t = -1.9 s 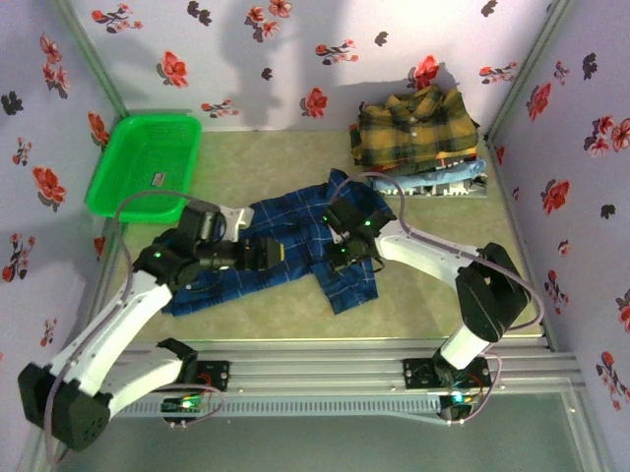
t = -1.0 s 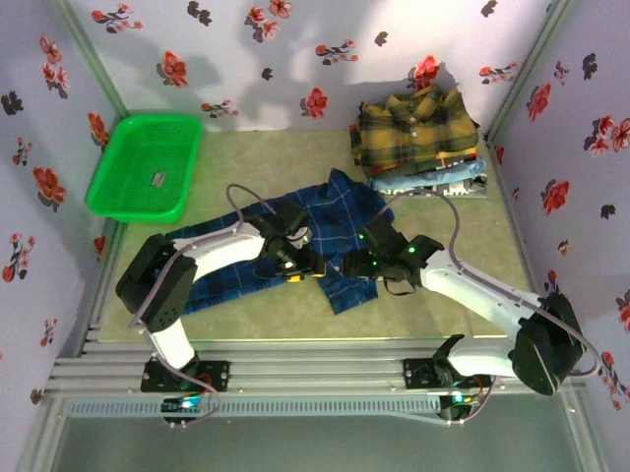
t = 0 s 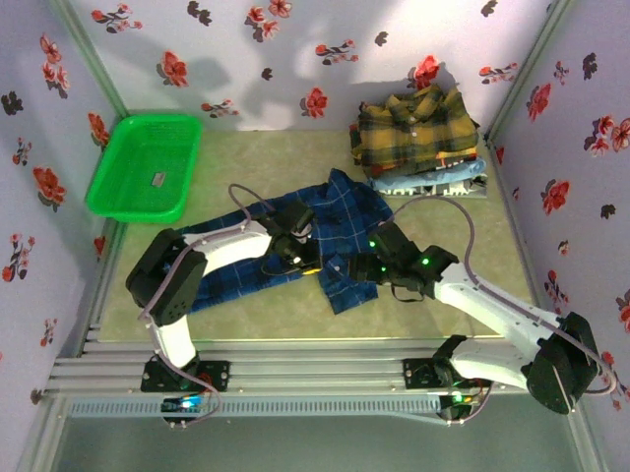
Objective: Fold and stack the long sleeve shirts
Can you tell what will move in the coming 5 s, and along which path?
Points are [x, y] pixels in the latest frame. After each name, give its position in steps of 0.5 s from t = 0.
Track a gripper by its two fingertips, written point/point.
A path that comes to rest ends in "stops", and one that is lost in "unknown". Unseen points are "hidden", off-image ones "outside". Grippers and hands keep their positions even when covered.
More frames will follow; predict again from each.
blue plaid long sleeve shirt: [281, 248] [277, 245] [272, 244] stops
robot's left gripper: [317, 269]/[318, 269] [314, 236]/[314, 236] [248, 195]/[248, 195] [213, 220]/[213, 219] [200, 208]/[200, 208] [189, 194]/[189, 194] [184, 190]/[184, 190] [190, 204]/[190, 203] [189, 217]/[190, 217] [182, 230]/[182, 230] [176, 242]/[178, 241]
robot's right gripper: [357, 268]/[384, 271] [353, 265]/[382, 267] [333, 243]/[364, 244] [319, 231]/[349, 231] [319, 223]/[349, 226] [312, 216]/[343, 221] [315, 207]/[343, 212] [330, 196]/[344, 200] [330, 185]/[331, 185] [319, 178]/[330, 182] [297, 192]/[315, 196]

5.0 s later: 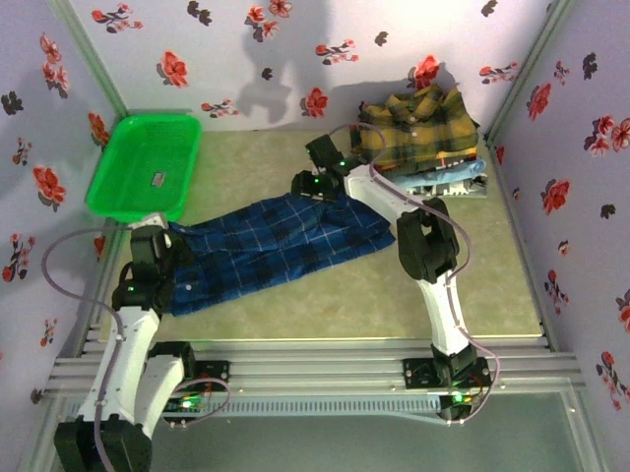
robot's left gripper: [176, 241]/[178, 241] [170, 226]/[170, 226] [170, 238]/[171, 238] [147, 237]/[176, 218] [175, 251]/[205, 237] [204, 261]/[225, 253] [194, 269]/[209, 256] [202, 255]/[216, 242] [190, 270]/[203, 256] [189, 271]/[201, 258] [180, 226]/[198, 210]
robot's right gripper: [297, 192]/[315, 196] [290, 215]/[307, 219] [286, 218]/[304, 223] [287, 220]/[305, 225] [299, 230]/[321, 235] [322, 256]/[339, 261] [320, 232]/[338, 239] [304, 170]/[311, 175] [316, 186]/[321, 190] [318, 177]/[324, 182] [317, 157]/[332, 163]

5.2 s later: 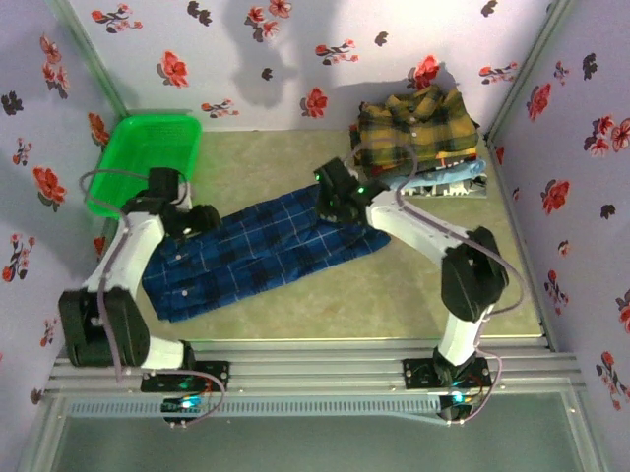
blue plaid long sleeve shirt: [263, 248] [260, 246] [243, 234] [262, 227] [277, 227] [280, 227] [280, 227] [280, 227] [285, 227] [286, 227] [287, 221]
robot's left gripper: [196, 231]/[214, 223] [196, 260]/[211, 253] [194, 263]/[204, 251] [235, 270]/[246, 258] [281, 265]/[295, 255] [202, 250]/[230, 236] [208, 284]/[232, 271] [212, 294]/[232, 284] [232, 299]/[249, 290] [237, 298]/[244, 294] [244, 285]/[246, 284]
robot's right gripper: [324, 207]/[333, 210] [321, 234]/[328, 237] [299, 201]/[306, 205] [304, 166]/[308, 172] [305, 158]/[312, 167] [312, 185]/[337, 201] [294, 285]/[320, 294] [290, 290]/[315, 299] [292, 298]/[317, 306] [302, 303]/[310, 306] [307, 294]/[308, 295]

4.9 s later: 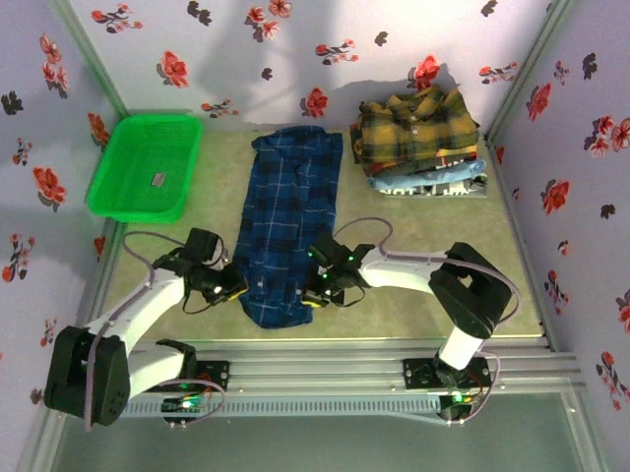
blue plaid long sleeve shirt: [286, 225] [290, 206] [294, 191] [297, 186] stops
robot's left gripper: [242, 290]/[245, 288] [244, 259]/[244, 258] [249, 216]/[250, 215] [258, 201]/[258, 201] [263, 197]/[264, 196] [253, 189]/[267, 171] [230, 194]/[237, 187] [260, 246]/[260, 246] [270, 209]/[270, 209] [270, 162]/[275, 156] [260, 200]/[269, 193]
robot's right gripper: [307, 301]/[308, 301] [310, 256]/[311, 257] [322, 223]/[323, 224] [329, 209]/[329, 209] [333, 202]/[336, 204] [332, 179]/[343, 189] [334, 207]/[336, 208] [305, 233]/[305, 233] [308, 199]/[311, 200] [303, 143]/[311, 151] [303, 191]/[312, 197]

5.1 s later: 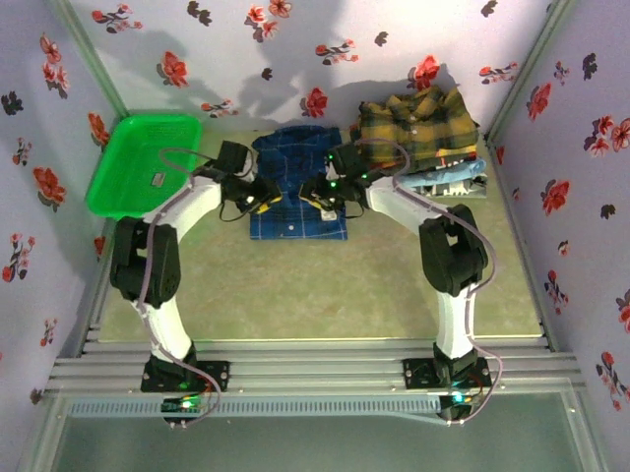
blue plaid long sleeve shirt: [298, 185] [297, 188] [294, 196] [293, 204] [293, 204] [292, 204] [291, 208] [285, 219] [273, 240] [264, 260] [259, 266]
robot's left gripper: [269, 204]/[278, 198] [280, 207]/[288, 201] [259, 217]/[270, 212] [220, 187]/[243, 173] [229, 277]/[242, 254] [245, 260]/[252, 240] [256, 237]/[259, 231] [237, 255]/[240, 252] [223, 270]/[226, 269] [212, 255]/[215, 254] [199, 264]/[203, 263]
robot's right gripper: [303, 196]/[311, 201] [312, 221]/[317, 224] [271, 258]/[277, 262] [260, 232]/[272, 240] [293, 225]/[304, 225] [293, 233]/[303, 233] [303, 233]/[313, 233] [275, 239]/[284, 239] [270, 238]/[279, 239] [253, 219]/[261, 222] [245, 251]/[250, 252]

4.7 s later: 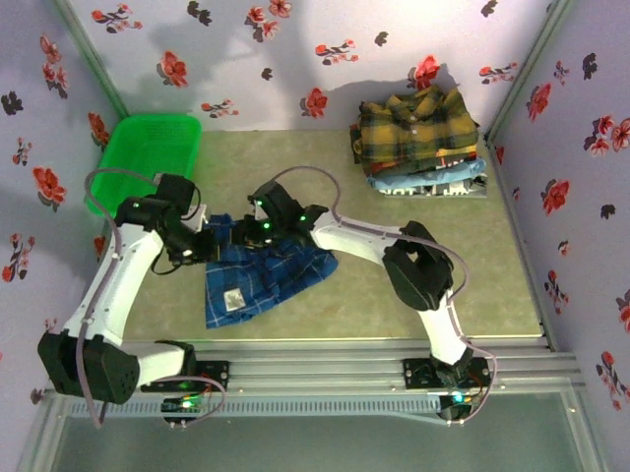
blue plaid long sleeve shirt: [263, 264] [256, 268] [239, 272] [245, 270] [252, 268] [258, 266] [260, 266] [263, 265] [266, 264] [270, 263] [281, 254]
robot's left gripper: [210, 258]/[213, 258] [196, 264]/[199, 264] [193, 249]/[196, 248] [217, 253]/[220, 252] [227, 252]/[229, 250] [229, 252]/[231, 250] [233, 245]/[235, 244] [248, 243]/[251, 242] [273, 246]/[275, 245] [288, 240]/[291, 239] [307, 236]/[310, 234]
robot's right gripper: [234, 239]/[240, 241] [246, 264]/[249, 264] [227, 284]/[228, 285] [221, 277]/[225, 278] [244, 264]/[251, 267] [273, 253]/[285, 256] [310, 262]/[323, 264] [317, 270]/[326, 271] stops

